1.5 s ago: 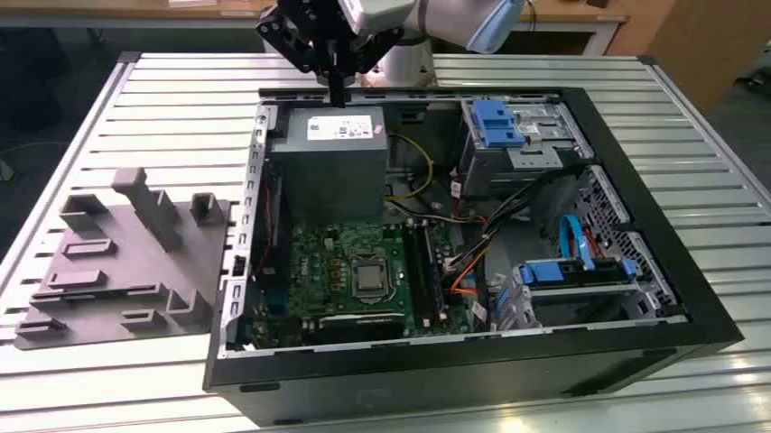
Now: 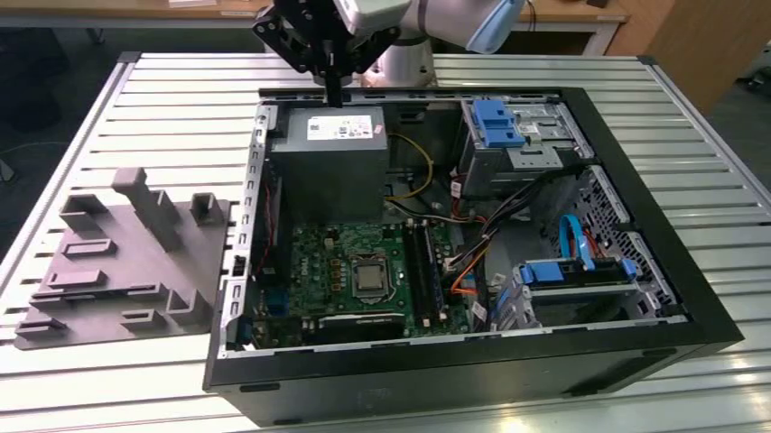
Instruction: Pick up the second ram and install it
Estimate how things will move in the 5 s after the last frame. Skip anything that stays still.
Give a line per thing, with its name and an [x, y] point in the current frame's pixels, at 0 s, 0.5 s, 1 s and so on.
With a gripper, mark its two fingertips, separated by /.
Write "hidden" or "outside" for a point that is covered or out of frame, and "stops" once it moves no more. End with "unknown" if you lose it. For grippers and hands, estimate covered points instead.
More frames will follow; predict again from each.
gripper: [339, 113]/[339, 113] [329, 113]/[329, 113] [319, 113]/[319, 113] [309, 114]/[309, 114] [297, 115]/[297, 115] [287, 115]/[287, 115] [272, 116]/[272, 116] [256, 117]/[256, 117] [241, 118]/[241, 118] [228, 121]/[228, 121] [221, 125]/[221, 125]

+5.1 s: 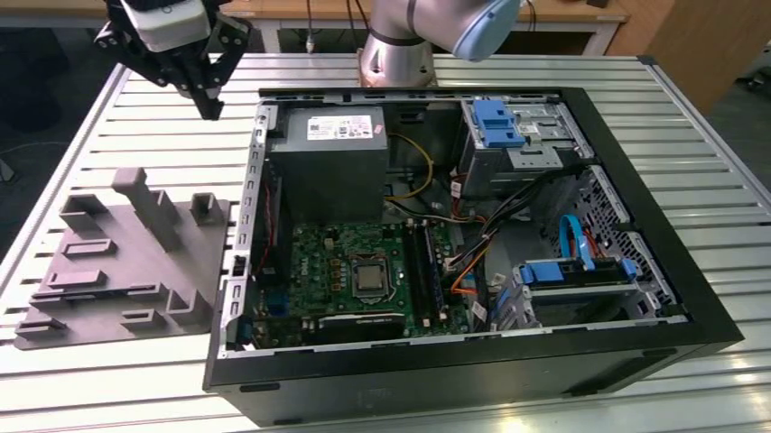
gripper: [220, 126]/[220, 126] [212, 131]/[212, 131] [203, 135]/[202, 135] [188, 138]/[187, 138] [170, 141]/[170, 141] [156, 144]/[156, 144] [141, 146]/[141, 146] [130, 149]/[130, 149] [123, 156]/[123, 156] [116, 163]/[116, 163] [108, 169]/[108, 169]

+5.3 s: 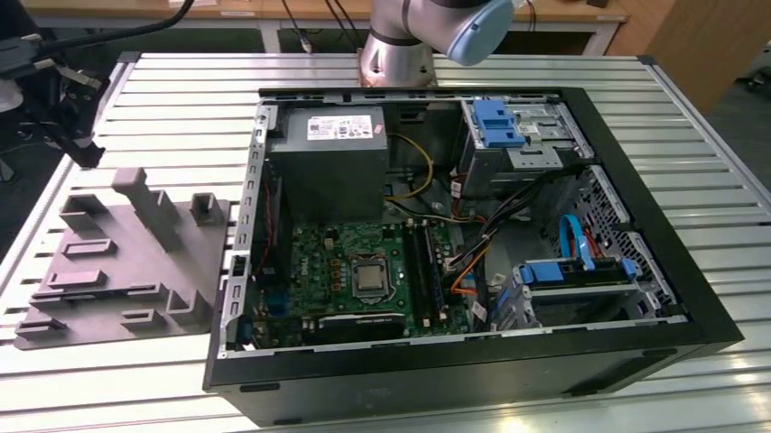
gripper: [103, 173]/[103, 173] [98, 181]/[98, 181] [92, 190]/[92, 190] [85, 198]/[85, 198] [80, 208]/[80, 208] [77, 217]/[77, 217] [77, 225]/[77, 225] [77, 234]/[77, 234] [77, 241]/[77, 241] stops

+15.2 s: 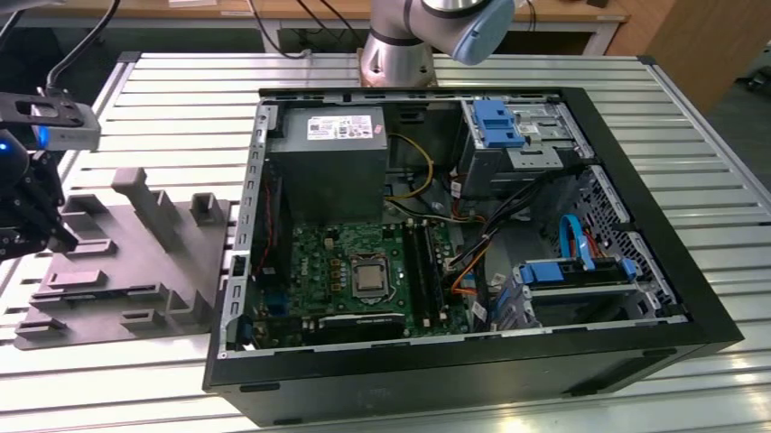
gripper: [77, 257]/[77, 257] [79, 260]/[79, 260] [80, 264]/[80, 264] [80, 268]/[80, 268] [79, 270]/[79, 270] [79, 270]/[79, 270] [82, 273]/[82, 273] [84, 274]/[84, 274] stops

